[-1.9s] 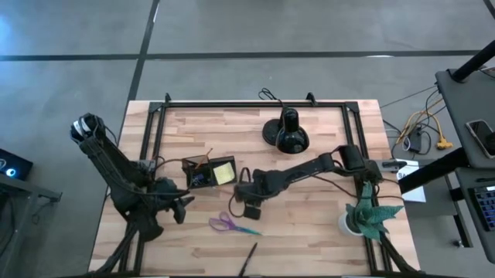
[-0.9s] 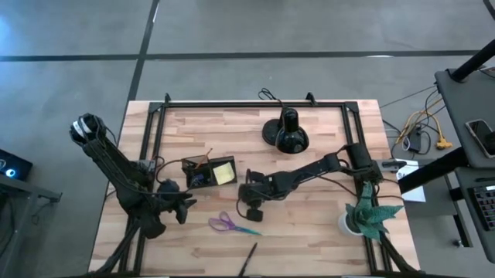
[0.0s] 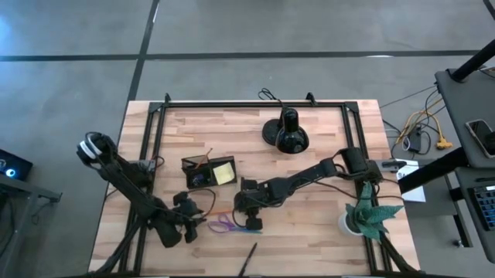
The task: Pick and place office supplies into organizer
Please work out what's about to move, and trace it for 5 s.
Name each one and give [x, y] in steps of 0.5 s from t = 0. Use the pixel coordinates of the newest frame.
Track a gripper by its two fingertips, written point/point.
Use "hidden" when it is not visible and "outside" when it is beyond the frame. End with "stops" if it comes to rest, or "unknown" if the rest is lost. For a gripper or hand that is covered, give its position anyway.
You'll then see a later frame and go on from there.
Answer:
orange pencil: [224, 212] [225, 212] [225, 212] [224, 212] [224, 212] [223, 212] [223, 211] [223, 209] [223, 207] [224, 195] [227, 190]
robot's left gripper: [204, 213]/[206, 219] [204, 211]/[206, 217] [203, 212]/[205, 218] [203, 212]/[205, 218] [204, 212]/[205, 219] [205, 211]/[207, 217] [204, 214]/[205, 215] [204, 213]/[204, 214] [205, 210]/[205, 210] stops
robot's right gripper: [244, 212]/[244, 212] [244, 212]/[244, 212] [243, 210]/[243, 206] [247, 210]/[247, 207] [246, 210]/[246, 209] [247, 210]/[247, 209] [247, 209]/[247, 208] [245, 204]/[245, 203] [246, 202]/[246, 200] [242, 191]/[243, 185] [242, 187]/[243, 184]

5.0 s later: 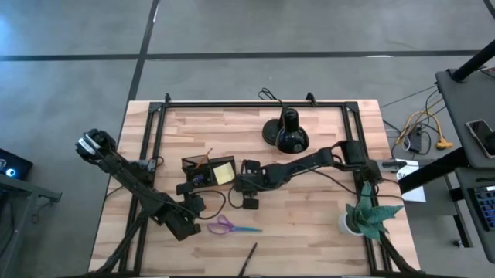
orange pencil: [227, 190] [228, 188] [229, 189] [229, 190] [225, 197] [221, 202] [221, 202] [220, 201] [221, 200] [225, 197] [228, 195]
robot's left gripper: [205, 207]/[205, 207] [205, 205]/[205, 205] [199, 193]/[199, 193] [198, 191]/[198, 191] [198, 191]/[198, 191] [198, 191]/[198, 191] [199, 192]/[199, 192] [199, 193]/[199, 193] [205, 199]/[205, 199] [217, 201]/[217, 201] [216, 200]/[218, 204]
robot's right gripper: [242, 187]/[243, 184] [241, 191]/[241, 188] [243, 192]/[243, 192] [244, 197]/[244, 196] [244, 206]/[244, 202] [248, 198]/[253, 195] [243, 201]/[244, 201] [243, 203]/[244, 203] [244, 201]/[244, 201] [246, 185]/[246, 185] [249, 186]/[250, 185]

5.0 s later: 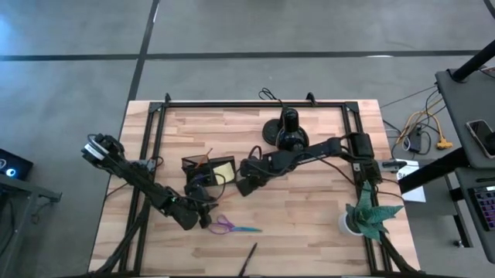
orange pencil: [228, 195] [228, 195] [227, 195] [227, 195] [227, 195] [224, 194] [208, 183] [195, 169] [191, 162] stops
robot's left gripper: [216, 200]/[218, 204] [215, 199]/[217, 203] [214, 199]/[216, 204] [216, 201]/[216, 202] [215, 201]/[215, 201] [215, 202]/[215, 202] [204, 192]/[204, 192] [175, 170]/[175, 170] [171, 171]/[171, 171] [171, 174]/[171, 174] [170, 176]/[170, 176]
robot's right gripper: [249, 186]/[250, 185] [247, 184]/[248, 184] [248, 184]/[249, 184] [247, 185]/[249, 184] [248, 185]/[249, 185] [250, 182]/[251, 181] [259, 166]/[260, 165] stops

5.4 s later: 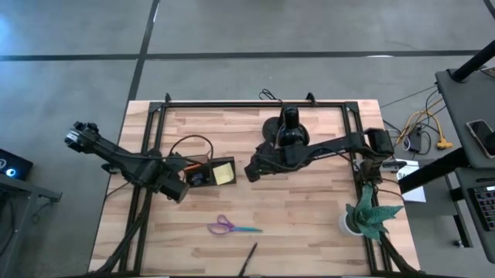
purple and teal scissors: [231, 226] [231, 226] [231, 226] [231, 226] [231, 226] [231, 226] hidden hidden hidden [183, 138] [185, 145]
robot's left gripper: [173, 172]/[173, 172] [172, 170]/[177, 176] [189, 201]/[190, 210] [181, 222]/[182, 230] [175, 228]/[177, 236] [176, 227]/[178, 236] [175, 226]/[177, 235] [168, 222]/[171, 230] [159, 217]/[163, 225] [158, 216]/[161, 224] [157, 212]/[161, 220]
robot's right gripper: [258, 164]/[259, 164] [259, 172]/[260, 171] [246, 213]/[246, 207] [227, 232]/[228, 219] [222, 232]/[224, 221] [221, 227]/[223, 216] [223, 222]/[223, 218] [211, 194]/[212, 192] [179, 159]/[180, 157] [179, 127]/[180, 125] [183, 138]/[185, 136]

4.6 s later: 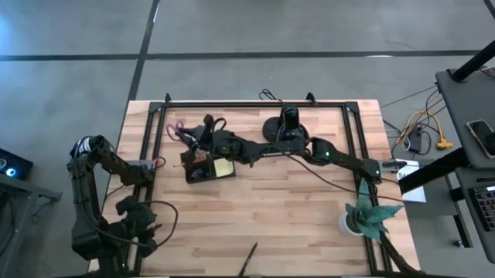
purple and teal scissors: [183, 138] [185, 147] [187, 154] stops
black pen: [248, 259] [248, 259] [248, 259] [248, 259] [248, 259] hidden hidden hidden [196, 194] [208, 219] [215, 234]
robot's left gripper: [157, 215]/[161, 223] [156, 213]/[160, 220] [156, 213]/[160, 220] [159, 211]/[162, 220] [166, 210]/[169, 218] [165, 210]/[168, 218] [165, 210]/[168, 219] [165, 210]/[168, 219] [163, 212]/[167, 220] [169, 196]/[174, 202] [169, 189]/[174, 195]
robot's right gripper: [177, 129]/[179, 127] [185, 140]/[186, 138] [190, 167]/[196, 157] [235, 202]/[232, 187] [258, 255]/[247, 245] [249, 269]/[239, 260] [251, 264]/[246, 259] [239, 252]/[239, 251] [188, 174]/[188, 173] [184, 144]/[184, 144] [220, 185]/[220, 185]

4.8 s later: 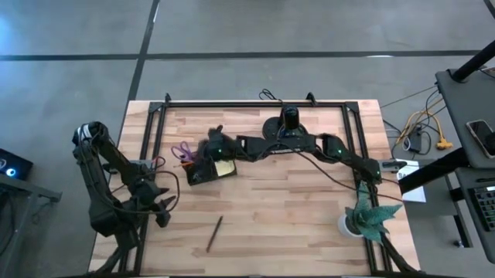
black pen: [214, 234] [216, 235] [217, 236] [216, 226] [211, 201] [207, 180] [206, 172] [204, 163] [202, 158] [198, 161] hidden
robot's right gripper: [192, 154]/[193, 154] [232, 223]/[229, 219] [226, 230]/[219, 222] [229, 226]/[227, 223] [227, 220]/[227, 220] [210, 187]/[210, 187] [226, 145]/[226, 145] [220, 137]/[220, 137] [219, 146]/[219, 146] [210, 147]/[210, 147] [204, 156]/[201, 154]

